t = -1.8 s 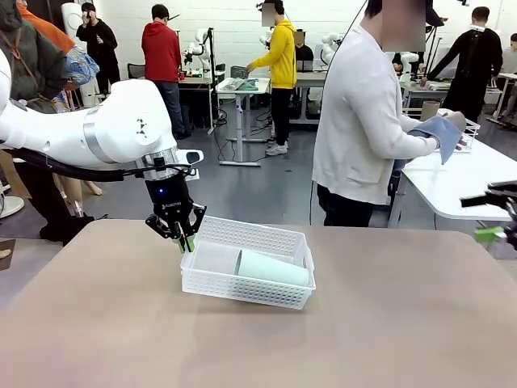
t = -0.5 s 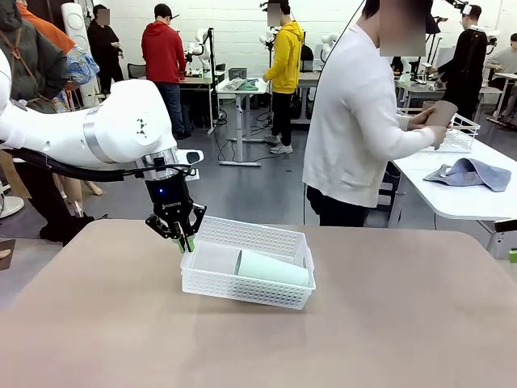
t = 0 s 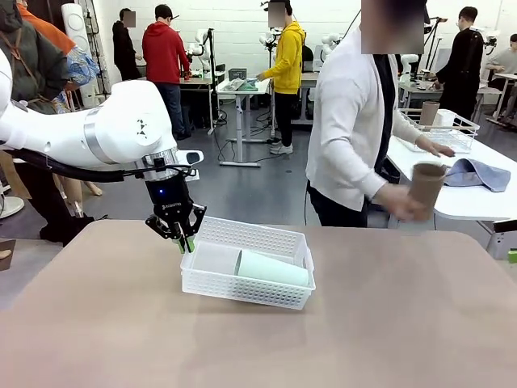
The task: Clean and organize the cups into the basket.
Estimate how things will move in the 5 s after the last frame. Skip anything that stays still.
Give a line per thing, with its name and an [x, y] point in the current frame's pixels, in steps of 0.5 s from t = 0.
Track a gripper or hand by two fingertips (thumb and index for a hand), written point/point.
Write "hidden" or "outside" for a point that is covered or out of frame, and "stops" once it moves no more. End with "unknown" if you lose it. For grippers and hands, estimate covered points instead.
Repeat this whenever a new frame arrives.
brown cup: [425, 191] [408, 276] [408, 278] [408, 278] [408, 278] [408, 278] [408, 278] [407, 279] [406, 280] [406, 280] [411, 265]
brown cup: [429, 116] [429, 116] [429, 116] [429, 116] [429, 116] [429, 116] [429, 116] [440, 101] [448, 89] hidden hidden
blue cloth: [471, 175] [471, 175] [471, 175] [471, 175] [453, 161] [438, 143] [435, 128] [444, 124] [451, 121] [448, 127] [448, 133]
hand on the left: [418, 203]/[427, 211] [390, 263]/[388, 301] [408, 235]/[387, 260] [451, 181]/[451, 187] [466, 138]/[473, 142] [456, 121]/[463, 127] [441, 116]/[449, 120] [446, 115]/[455, 117] [448, 116]/[459, 117] [445, 122]/[456, 124] [457, 121]/[469, 124]
hand on the right: [439, 155]/[453, 155] [429, 162]/[443, 164] [427, 164]/[439, 166] [430, 166]/[442, 166] [434, 139]/[444, 135] [433, 113]/[441, 110] [427, 103]/[436, 103] [434, 96]/[442, 89] [441, 92]/[449, 81] [444, 102]/[459, 96] [442, 111]/[456, 106]
robot's right gripper: [496, 229]/[508, 256] [496, 229]/[508, 256] [496, 229]/[508, 256] [495, 230]/[508, 257] [476, 261]/[489, 286] [454, 267]/[466, 292] [432, 277]/[445, 302] [412, 280]/[426, 305] [395, 284]/[411, 309] [394, 295]/[398, 301] [398, 267]/[408, 286]

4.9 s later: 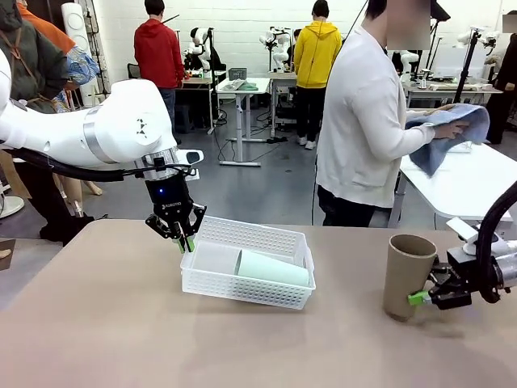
brown cup: [409, 276] [420, 221] [413, 188] [380, 189] [347, 189] [310, 204] [279, 216] [273, 228] [271, 243] [270, 251] [271, 253]
blue cloth: [448, 134] [452, 130] [455, 127] hidden hidden hidden [441, 142] [431, 151] [428, 151] [420, 146] [437, 141]
hand on the left: [457, 121]/[469, 124] [454, 122]/[467, 125] [452, 122]/[466, 125] outside outside outside [446, 131]/[459, 134] outside outside outside [444, 132]/[454, 134]
hand on the right: [442, 111]/[456, 106] [444, 111]/[458, 104] [446, 111]/[459, 103] outside outside outside [432, 120]/[442, 120] outside outside outside outside
robot's right gripper: [396, 278]/[407, 297] [413, 212]/[419, 222] [417, 202]/[422, 211] [416, 202]/[421, 211] [353, 201]/[354, 211] [316, 218]/[313, 227] [290, 224]/[287, 234] [283, 235]/[284, 248] [282, 245]/[285, 260] [284, 242]/[287, 257] [306, 175]/[311, 188]

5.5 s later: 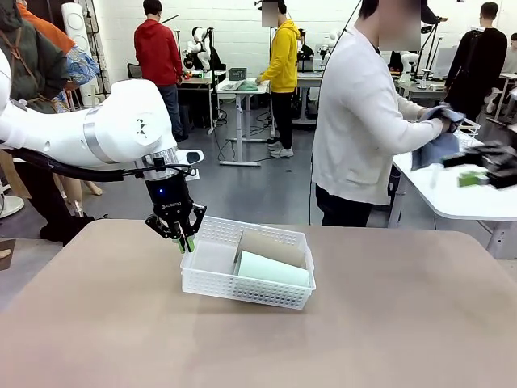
brown cup: hidden hidden hidden hidden hidden hidden [448, 128] [447, 144] [427, 220] [418, 275] [422, 280]
blue cloth: [437, 138] [432, 141] [431, 144] [441, 130] [447, 125] [449, 144] [454, 172] [456, 176] stops
hand on the left: [446, 117]/[452, 122] [443, 120]/[448, 125] [441, 119]/[445, 125] [442, 119]/[452, 121] [443, 123]/[454, 124] [446, 140]/[454, 145] [452, 168]/[454, 178] [448, 162]/[453, 169] [416, 217]/[420, 240] [401, 260]/[391, 297] [426, 219]/[425, 237]
hand on the right: [432, 112]/[443, 111] [436, 114]/[444, 115] [437, 115]/[443, 118] outside outside outside [433, 135]/[446, 118] [436, 135]/[448, 128] [428, 148]/[438, 147] [421, 157]/[432, 159] [419, 162]/[428, 162]
robot's right gripper: [440, 164]/[453, 180] [511, 206]/outside [513, 218]/outside [515, 215]/outside [515, 215]/outside [515, 215]/outside [515, 215]/outside [515, 215]/outside [515, 215]/outside [515, 215]/outside [509, 226]/outside

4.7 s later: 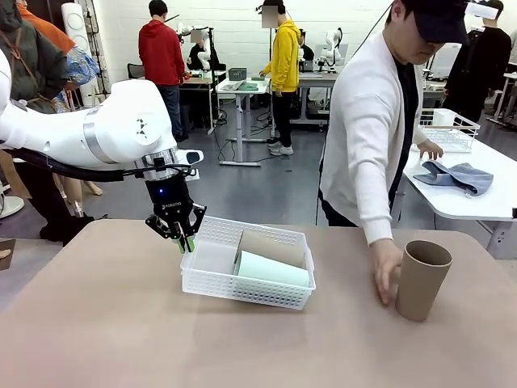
brown cup: [422, 280] [422, 280] [422, 280] [422, 280] [422, 280] [422, 280] [422, 280] [420, 279] [414, 277] [410, 276] [410, 275]
hand on the left: [404, 262]/[387, 302] [441, 190]/[450, 193] [446, 166]/[453, 166] [467, 171]/[474, 170] [493, 184]/[501, 182] [475, 190]/[482, 193] [439, 190]/[445, 197] [437, 189]/[443, 197] [437, 185]/[443, 193] [454, 171]/[458, 177] [489, 181]/[499, 181]
hand on the right: [422, 158]/[432, 159] [418, 166]/[425, 163] [408, 174]/[417, 171] [430, 166]/[439, 162] [459, 153]/[469, 149] [447, 156]/[455, 154] [433, 165]/[442, 165] [448, 163]/[458, 162] [420, 153]/[425, 150] [412, 138]/[418, 133] outside
robot's right gripper: [515, 215]/outside [507, 245]/outside [498, 270]/outside [469, 277]/[494, 307] [469, 278]/[495, 308] [455, 286]/[479, 315] [430, 292]/[453, 319] [418, 283]/[439, 309] [404, 278]/[424, 303] [392, 281]/[413, 307] [387, 285]/[406, 306]

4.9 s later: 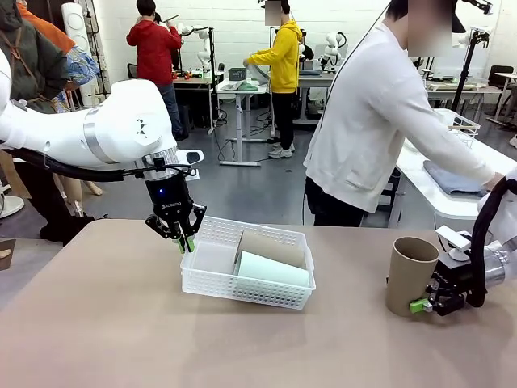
brown cup: [410, 276] [409, 275] [410, 264] [427, 199] [430, 183] [415, 181] [380, 174] [321, 192] [279, 221] [278, 234] [278, 242]
hand on the left: [498, 185]/[508, 186] [456, 166]/[464, 162] [464, 155]/[472, 151] outside outside outside [464, 199]/[478, 209] stops
hand on the right: outside [414, 162]/[423, 163] [417, 152]/[425, 150] outside outside outside [419, 162]/[431, 160] outside [423, 162]/[435, 160] stops
robot's right gripper: [388, 283]/[409, 308] [386, 283]/[405, 304] [391, 271]/[405, 291] [408, 213]/[417, 228] [410, 194]/[419, 210] [409, 197]/[418, 213] [367, 189]/[375, 205] [316, 211]/[325, 222] [284, 236]/[291, 246] [286, 248]/[291, 257] [286, 254]/[292, 263]

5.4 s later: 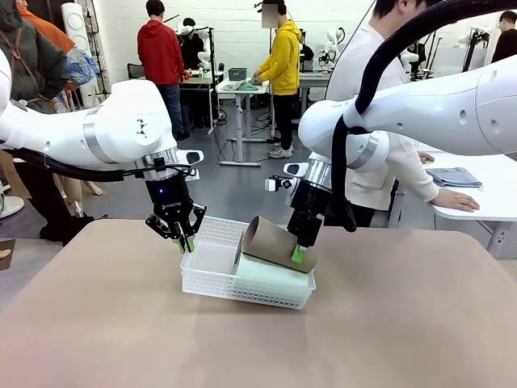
robot's right gripper: [287, 252]/[294, 262] [287, 243]/[294, 254] [295, 207]/[304, 219] [339, 173]/[356, 193] [439, 171]/[460, 196] [455, 196]/[475, 217] [454, 195]/[474, 216] [454, 195]/[474, 216] [454, 195]/[474, 216] [462, 196]/[483, 213] outside

